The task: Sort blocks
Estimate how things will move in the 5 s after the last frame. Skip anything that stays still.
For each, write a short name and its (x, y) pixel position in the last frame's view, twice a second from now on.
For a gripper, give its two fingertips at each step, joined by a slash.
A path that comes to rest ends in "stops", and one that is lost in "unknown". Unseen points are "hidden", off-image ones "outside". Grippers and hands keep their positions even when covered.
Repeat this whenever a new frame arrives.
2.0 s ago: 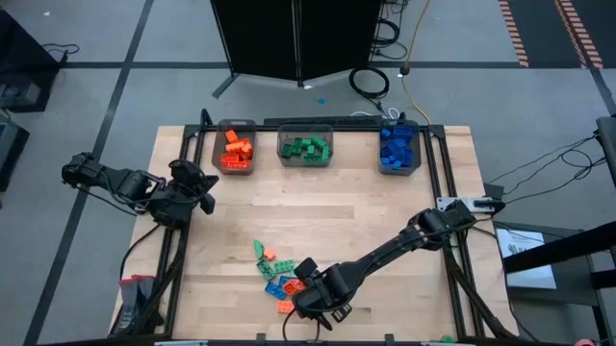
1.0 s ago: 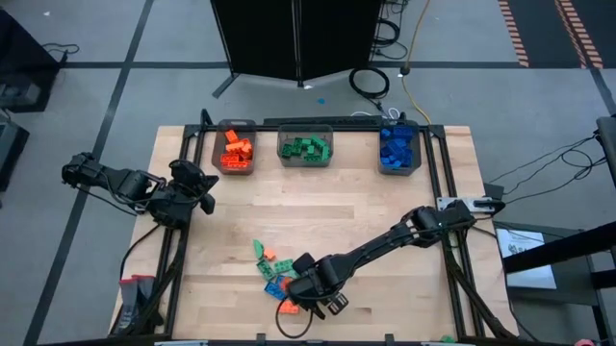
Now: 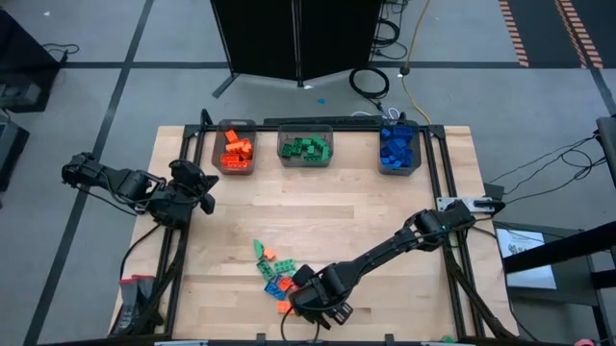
robot's right gripper: (323, 307)/(311, 294) (318, 311)/(304, 300) (320, 302)/(311, 294) (318, 297)/(312, 292) (306, 279)/(301, 273) (291, 221)/(288, 213) (283, 148)/(284, 141) (294, 131)/(297, 125) (300, 148)/(302, 141) (298, 149)/(302, 140) (274, 183)/(272, 171)

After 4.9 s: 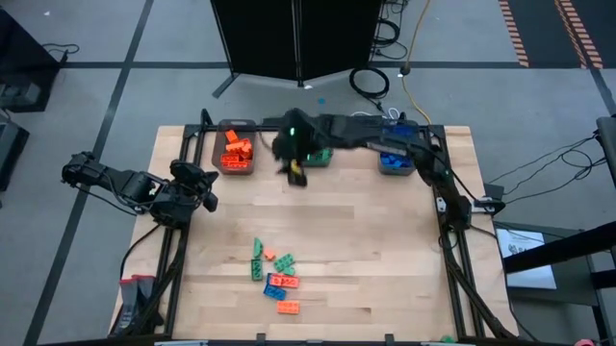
green curved block: (257, 247) hidden hidden hidden hidden hidden (317, 204) hidden hidden hidden hidden
robot's right gripper: (277, 171)/(277, 160) (251, 240)/(245, 227) (251, 248)/(244, 238) (251, 251)/(244, 241) (260, 242)/(254, 232) (279, 226)/(275, 215) (321, 204)/(320, 193) (318, 211)/(316, 201) (322, 212)/(318, 194) (324, 210)/(321, 194) (323, 207)/(322, 201)

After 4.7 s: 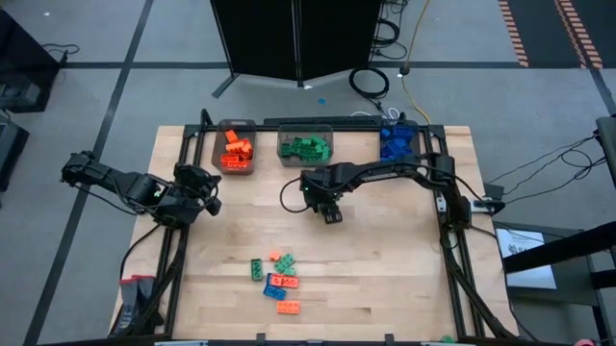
green curved block: hidden hidden hidden hidden (300, 130) (301, 140) (302, 141) stops
robot's right gripper: (324, 209)/(321, 195) (323, 207)/(322, 200) (295, 184)/(294, 177) (299, 131)/(301, 124) (306, 140)/(307, 134) (309, 147)/(310, 142) (309, 149)/(311, 138) (302, 154)/(302, 141) (289, 219)/(281, 205) (273, 253)/(264, 237) (290, 261)/(283, 246)

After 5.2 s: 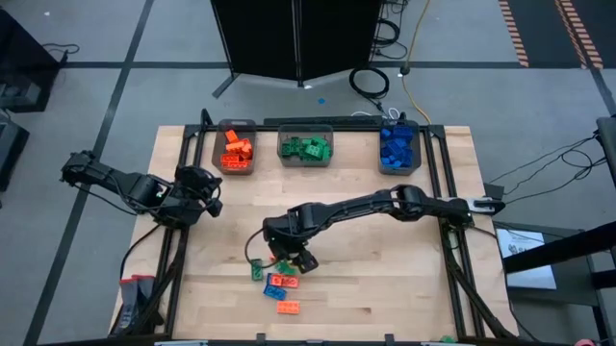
green rectangular block: (284, 262) (284, 262) hidden hidden hidden hidden hidden hidden hidden hidden (300, 136)
robot's right gripper: (293, 263)/(285, 248) (291, 267)/(282, 253) (293, 268)/(285, 255) (288, 262)/(285, 255) (288, 260)/(285, 254) (287, 253)/(284, 246) (290, 228)/(288, 220) (292, 197)/(290, 190) (300, 165)/(299, 159) (305, 139)/(305, 132) (308, 133)/(308, 126)

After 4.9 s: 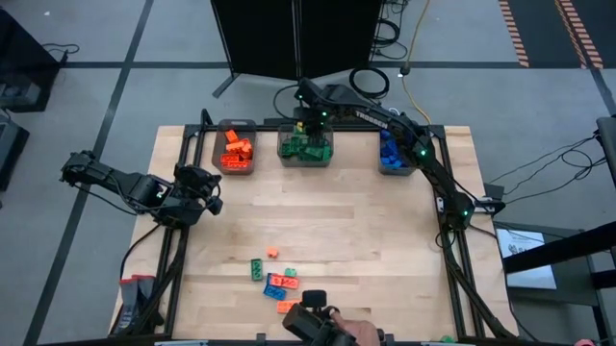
robot's right gripper: (307, 133)/(308, 126) (305, 133)/(306, 123) (303, 140)/(303, 134) (278, 215)/(275, 210) (259, 249)/(257, 236) (262, 261)/(263, 245) (269, 259)/(271, 243) (269, 257)/(272, 243) (272, 251)/(273, 247) (270, 242)/(271, 237) (262, 207)/(263, 203)

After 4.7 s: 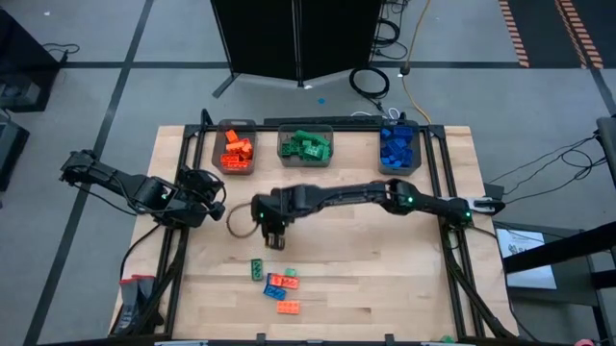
small orange block: hidden hidden hidden (239, 146) (241, 149) (243, 151) (244, 157) stops
robot's right gripper: (268, 229)/(269, 225) (250, 188)/(251, 184) (235, 145)/(237, 142) (234, 145)/(236, 141) (238, 155)/(241, 152) (237, 158)/(244, 150) (240, 177)/(242, 166) (267, 263)/(265, 251) (267, 282)/(267, 261) (267, 290)/(269, 269) (271, 290)/(275, 270)

